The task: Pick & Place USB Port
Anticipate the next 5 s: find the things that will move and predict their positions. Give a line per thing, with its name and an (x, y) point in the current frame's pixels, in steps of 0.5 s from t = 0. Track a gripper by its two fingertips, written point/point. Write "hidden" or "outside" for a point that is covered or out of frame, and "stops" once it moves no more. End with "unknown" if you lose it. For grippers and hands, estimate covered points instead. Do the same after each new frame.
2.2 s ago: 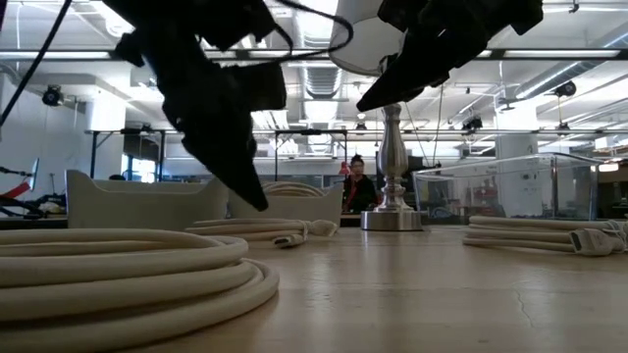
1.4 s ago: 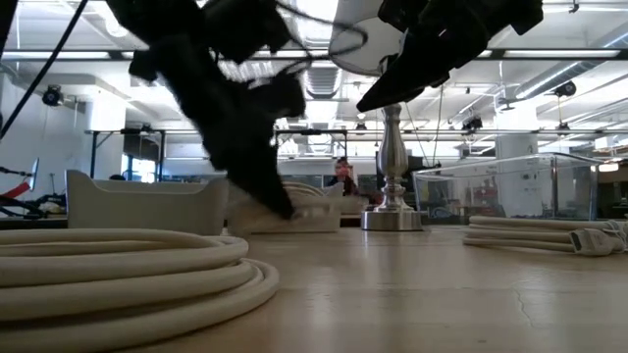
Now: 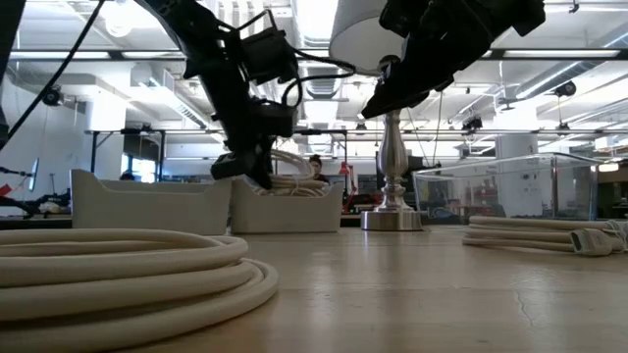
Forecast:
coiled white cable: (282, 175) (284, 182) (286, 188) stops
coiled white cable: (118, 288) (118, 288) (118, 288) (118, 288) (118, 288) (118, 288) (122, 289) (163, 270) (230, 243) (288, 196) (305, 164)
robot's left gripper: (267, 180)/(266, 182) (264, 188)/(261, 191) (266, 173)/(258, 184) (283, 147)/(274, 159) (241, 112)/(217, 97) (207, 163)/(175, 143) (200, 245)/(175, 237) (212, 259)/(202, 258) (252, 233)/(252, 234) (295, 156)/(296, 157) (302, 113)/(304, 116)
robot's right gripper: (370, 107)/(365, 115) (370, 107)/(365, 115) (370, 107)/(365, 115) (371, 108)/(365, 116) (372, 109)/(366, 117) (372, 109)/(366, 117) (360, 89)/(350, 90) (347, 63)/(337, 60) (347, 62)/(336, 59) (343, 64)/(339, 73) (338, 102)/(344, 110)

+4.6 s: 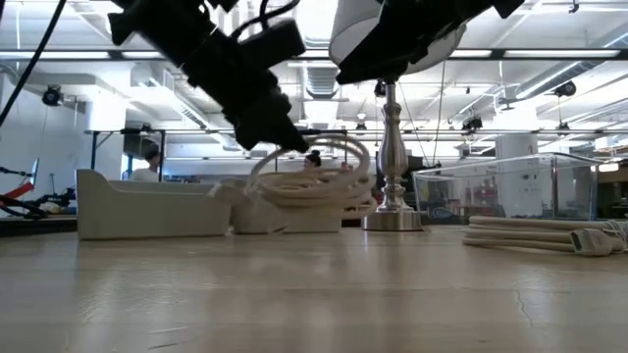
coiled white cable: (299, 185) (306, 158) (302, 137) (301, 136) (299, 134) (311, 131) (345, 133) (402, 129) (464, 120) (477, 119) (492, 137)
robot's left gripper: (300, 144)/(301, 146) (303, 111)/(305, 113) (311, 69)/(312, 71) (312, 72)/(313, 73) (321, 69)/(322, 70) (316, 71)/(318, 74) (312, 72)/(320, 82) (304, 83)/(312, 96) stops
robot's right gripper: (342, 70)/(339, 80) (337, 99)/(343, 108) (351, 129)/(361, 132) (336, 116)/(344, 121) (330, 133)/(332, 133) (339, 126)/(339, 126) (374, 134)/(374, 134) (430, 105)/(430, 105) (500, 110)/(500, 110) (506, 100)/(506, 100) (525, 120)/(525, 120)

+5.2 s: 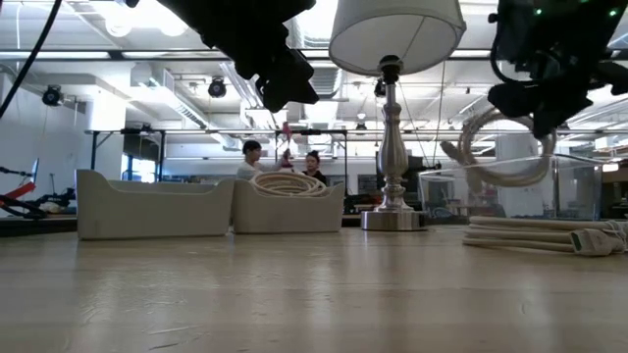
coiled white cable: (500, 148) (514, 194) (516, 206) stops
coiled white cable: (548, 235) (548, 235) (548, 235) (548, 235) (548, 235) (548, 236) (548, 236) (544, 236) (483, 170) (486, 144) (508, 132)
robot's left gripper: (303, 86)/(311, 98) (303, 86)/(311, 98) (308, 94)/(317, 104) (270, 80)/(273, 84) (245, 81)/(243, 75) (245, 77)/(243, 70) (244, 79)/(240, 71) (242, 82)/(238, 75) stops
robot's right gripper: (537, 135)/(537, 135) (516, 145)/(526, 143) (489, 139)/(501, 137) (467, 96)/(473, 98) (507, 133)/(495, 136) (482, 211)/(472, 209) (508, 241)/(496, 237) (504, 242)/(498, 240) (456, 186)/(455, 186) (473, 101)/(473, 101) (531, 108)/(532, 108)

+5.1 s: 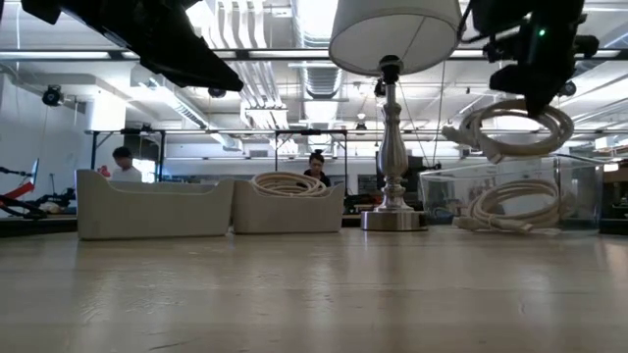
coiled white cable: (512, 129) (517, 140) (509, 129) (522, 155) (525, 173) (522, 175) (526, 181) stops
robot's left gripper: (240, 85)/(236, 78) (241, 85)/(237, 78) (241, 85)/(237, 78) (241, 85)/(237, 78) (241, 85)/(237, 78) (239, 70)/(236, 65) (204, 36)/(200, 28) (195, 40)/(190, 33) (173, 38)/(168, 31) (158, 48)/(151, 43) (158, 85)/(153, 83)
robot's right gripper: (533, 115)/(534, 114) (540, 123)/(541, 122) (535, 109)/(536, 109) (552, 139)/(553, 138) (542, 145)/(548, 140) (521, 141)/(530, 136) (517, 120)/(526, 117) (442, 78)/(444, 81) (450, 4)/(442, 10) (487, 18)/(481, 22) (503, 36)/(497, 40)

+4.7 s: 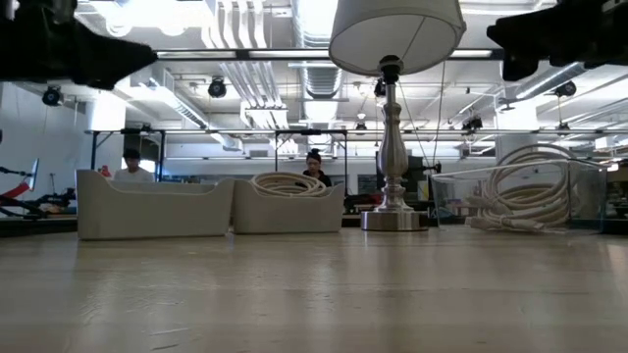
robot's left gripper: (159, 63)/(153, 60) (158, 88)/(153, 86) stops
robot's right gripper: (492, 28)/(487, 33) (507, 41)/(501, 45) (497, 77)/(493, 80) (488, 93)/(485, 96) stops

